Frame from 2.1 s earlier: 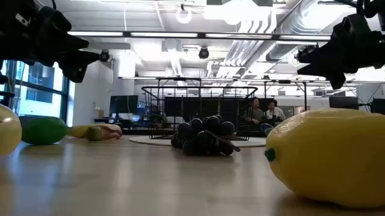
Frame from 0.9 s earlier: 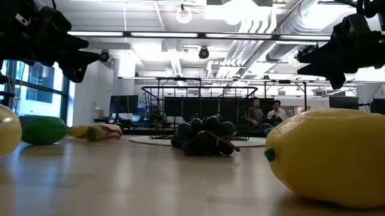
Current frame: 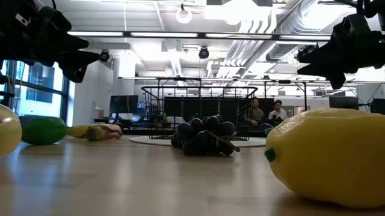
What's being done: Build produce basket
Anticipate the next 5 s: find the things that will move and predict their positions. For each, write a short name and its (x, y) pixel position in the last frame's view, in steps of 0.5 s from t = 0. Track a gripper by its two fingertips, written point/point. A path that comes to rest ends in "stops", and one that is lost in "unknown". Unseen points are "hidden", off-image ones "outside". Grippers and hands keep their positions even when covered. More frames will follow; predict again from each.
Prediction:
robot's right gripper: (298, 62)/(297, 72) (298, 62)/(297, 72) (298, 62)/(297, 72) (298, 56)/(297, 70) (300, 31)/(301, 50) (310, 36)/(324, 53) (328, 68)/(353, 76) (337, 81)/(367, 84) (340, 102)/(373, 101) (342, 114)/(376, 113) (348, 125)/(383, 122)

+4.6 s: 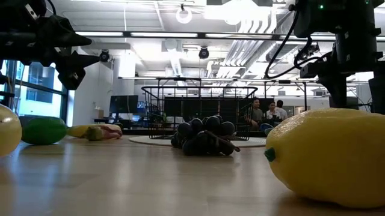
tan potato: hidden hidden hidden hidden (316, 77) (264, 46) (241, 36) (236, 44) (225, 62) (222, 89) (223, 116)
robot's left gripper: (102, 60)/(96, 46) (102, 60)/(96, 46) (102, 60)/(96, 46) (103, 61)/(97, 46) (105, 65)/(102, 51) (106, 66)/(103, 52) (107, 67)/(106, 52) stops
robot's right gripper: (343, 114)/(377, 113) (348, 128)/(383, 125) (362, 135)/outside (355, 120)/(377, 119) (298, 80)/(313, 88) (250, 38)/(257, 50) (236, 20)/(240, 29) (231, 32)/(236, 36) (219, 50)/(223, 53) (211, 88)/(214, 88) (214, 113)/(216, 111)

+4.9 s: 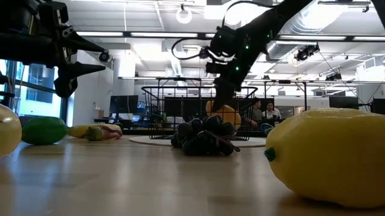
tan potato: (223, 115) (224, 120) (225, 125) stops
green lime: (44, 130) (44, 130) (44, 130) (44, 130) (44, 130) (44, 130) (44, 130) (44, 130) (43, 130) (46, 128) (82, 104)
robot's left gripper: (107, 68)/(107, 53) (107, 69)/(107, 54) (106, 73)/(106, 54) (107, 72)/(109, 51) (99, 68)/(105, 50) (83, 76)/(96, 58) (67, 101)/(85, 89) (54, 115)/(75, 107) (38, 129)/(61, 127) (39, 138)/(54, 138) (87, 111)/(98, 105)
robot's right gripper: (213, 110)/(215, 109) (216, 115)/(219, 113) (214, 108)/(219, 106) (210, 84)/(218, 83) (213, 69)/(221, 68) (220, 73)/(228, 72) stops

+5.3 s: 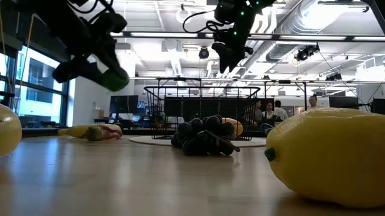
green lime: (115, 79) (141, 60) (144, 56) (148, 53) (160, 70) (166, 80) (171, 90) (174, 96) hidden hidden hidden
robot's left gripper: (117, 87)/(127, 80) (144, 67)/(149, 59) (144, 61)/(148, 55) (148, 58)/(152, 54) (159, 74)/(163, 72) (173, 83)/(176, 82) (173, 99)/(177, 99) (171, 99)/(177, 99) (170, 99)/(176, 99) (174, 72)/(180, 72) (166, 57)/(171, 56)
robot's right gripper: (221, 73)/(229, 72) (221, 68)/(231, 68) (225, 55)/(237, 58) (231, 53)/(244, 56) (232, 53)/(245, 55) (233, 53)/(246, 55) (233, 53)/(246, 55) (235, 54)/(248, 55) (235, 53)/(248, 55) (250, 45)/(264, 47) (259, 39)/(276, 41)

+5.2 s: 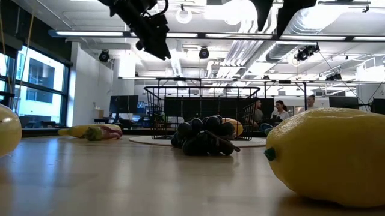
robot's left gripper: (162, 57)/(168, 57) (157, 65)/(162, 61) (148, 56)/(151, 48) (140, 52)/(142, 44) (119, 54)/(121, 48) (116, 51)/(115, 44) (115, 50)/(115, 44) (115, 50)/(115, 44) (115, 50)/(115, 44) (115, 50)/(115, 44) (118, 52)/(119, 49)
robot's right gripper: (261, 32)/(277, 36) (268, 17)/(283, 25) (296, 37)/(305, 41) (323, 46)/(324, 48) (354, 60)/(354, 64) (338, 73)/(331, 78) (316, 92)/(303, 90) (318, 119)/(307, 113) (317, 140)/(309, 133) (320, 143)/(316, 141) (328, 118)/(329, 118)

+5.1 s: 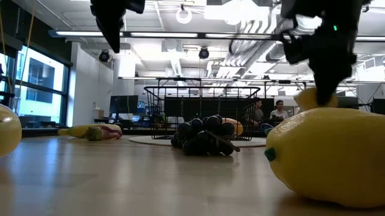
yellow lemon: (317, 101) (265, 41) (227, 33) (211, 67) (207, 97) (209, 101) (223, 117) (235, 129) (239, 130) stops
purple and green vegetable: (103, 133) (103, 133) (103, 133) (103, 133) (103, 133) (103, 133) (103, 133) (102, 133) (101, 133) (106, 125) (120, 85)
robot's left gripper: (118, 54)/(120, 51) (131, 58)/(136, 56) (133, 60)/(138, 58) (120, 55)/(127, 50) (106, 66)/(116, 62) (99, 93)/(113, 90) (94, 113)/(110, 111) (97, 127)/(112, 125) (97, 137)/(107, 136) (107, 129)/(112, 128) (120, 89)/(124, 87)
robot's right gripper: (320, 104)/(322, 106) (261, 47)/(266, 51) (217, 33)/(222, 38) (206, 74)/(211, 77) (202, 101)/(208, 104) (205, 105)/(211, 108) (204, 104)/(214, 109) (198, 88)/(208, 94) (197, 77)/(207, 82) (203, 79)/(213, 83) (211, 68)/(220, 72)

